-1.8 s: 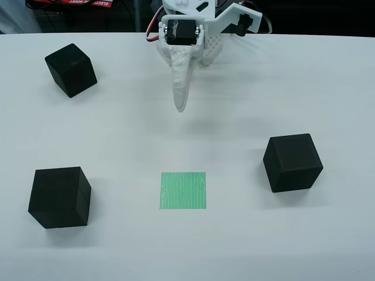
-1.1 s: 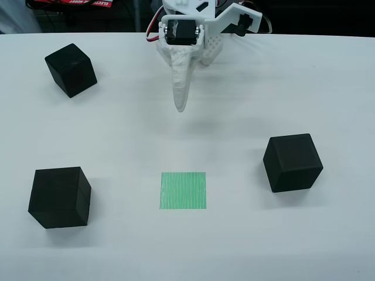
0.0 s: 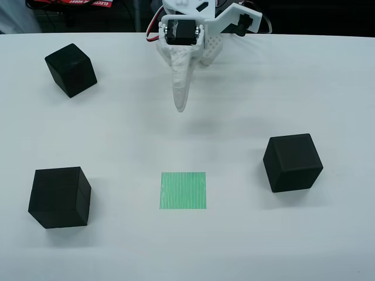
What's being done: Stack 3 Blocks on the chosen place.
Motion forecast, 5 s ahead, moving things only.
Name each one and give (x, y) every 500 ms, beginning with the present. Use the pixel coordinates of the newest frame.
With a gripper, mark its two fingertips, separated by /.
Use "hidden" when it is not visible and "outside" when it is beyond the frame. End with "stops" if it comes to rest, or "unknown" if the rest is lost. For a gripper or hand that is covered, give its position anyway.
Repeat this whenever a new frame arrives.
white robot gripper: (180, 109)/(180, 111) (182, 109)/(182, 111) (185, 109)/(185, 112) (191, 98)/(192, 100) (213, 93)/(218, 90) (230, 98)/(237, 97) (239, 105)/(248, 105) (244, 108)/(275, 108) (247, 120)/(304, 113) (249, 141)/(321, 126) (251, 160)/(320, 146)

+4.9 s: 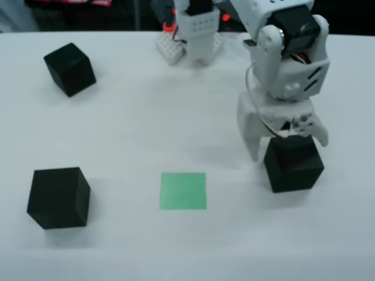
black cube: (293, 163) (265, 158) (238, 154) (204, 152) (173, 165) (178, 177) (179, 178) stops
white robot gripper: (256, 161)/(325, 146) (232, 157)/(297, 147) (209, 152)/(269, 149) (179, 150)/(235, 152) (150, 162)/(203, 166) (154, 174)/(208, 177) (154, 172)/(211, 175) (154, 171)/(214, 173) (141, 152)/(195, 157) (108, 108)/(140, 119) (75, 63)/(86, 81)

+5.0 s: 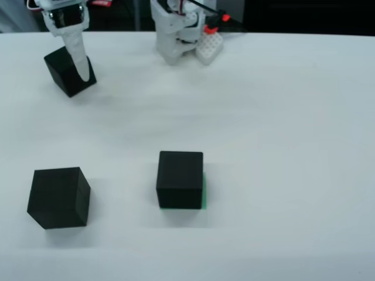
black cube: (71, 70) (71, 70) (70, 69) (70, 68) (76, 77) (91, 100) (124, 121) (184, 134) (178, 146) (172, 152) (173, 154)
white robot gripper: (75, 63)/(86, 81) (67, 54)/(81, 74) (60, 45)/(76, 67) (60, 50)/(74, 72) (69, 68)/(80, 90) (83, 90)/(92, 114) (112, 110)/(125, 135) (169, 123)/(189, 149) (167, 138)/(179, 169) (162, 143)/(171, 174) (164, 145)/(173, 177)

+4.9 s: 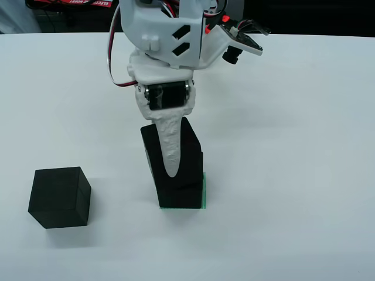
black cube: (172, 154) (177, 153) (182, 151) (178, 148) stops
black cube: (60, 197) (60, 197) (60, 197) (60, 197) (60, 197) (60, 197) (60, 197) (60, 197) (57, 199) (55, 198) (61, 159)
white robot gripper: (163, 145)/(172, 177) (170, 145)/(179, 178) (175, 146)/(186, 179) (166, 135)/(180, 176) (150, 117)/(164, 154) (80, 100)/(68, 131) (58, 139)/(42, 179) (52, 166)/(35, 210) (57, 176)/(42, 216) (61, 183)/(50, 219) (63, 142)/(54, 169)

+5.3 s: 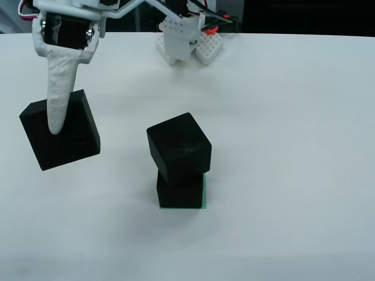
black cube: (61, 129) (140, 92) (155, 96) (163, 100) (164, 104) (163, 107) (163, 108) (164, 110) (170, 114) (175, 115) (175, 115)
white robot gripper: (63, 111)/(54, 134) (124, 73)/(149, 87) (137, 79)/(167, 95) (145, 84)/(176, 102) (148, 88)/(178, 107) (147, 89)/(180, 109) (145, 91)/(178, 112) (144, 96)/(177, 120) (147, 99)/(183, 124) (153, 69)/(174, 85) (158, 17)/(152, 22)

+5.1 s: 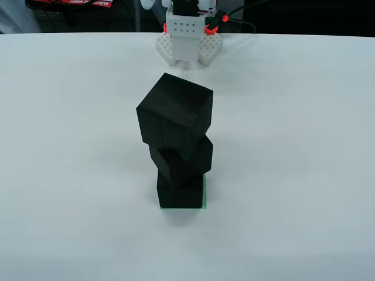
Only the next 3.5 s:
white robot gripper: (159, 7)/(147, 9) (161, 52)/(154, 57) (168, 84)/(163, 90) (169, 100)/(165, 106) (168, 102)/(165, 107) (170, 102)/(167, 106) stops

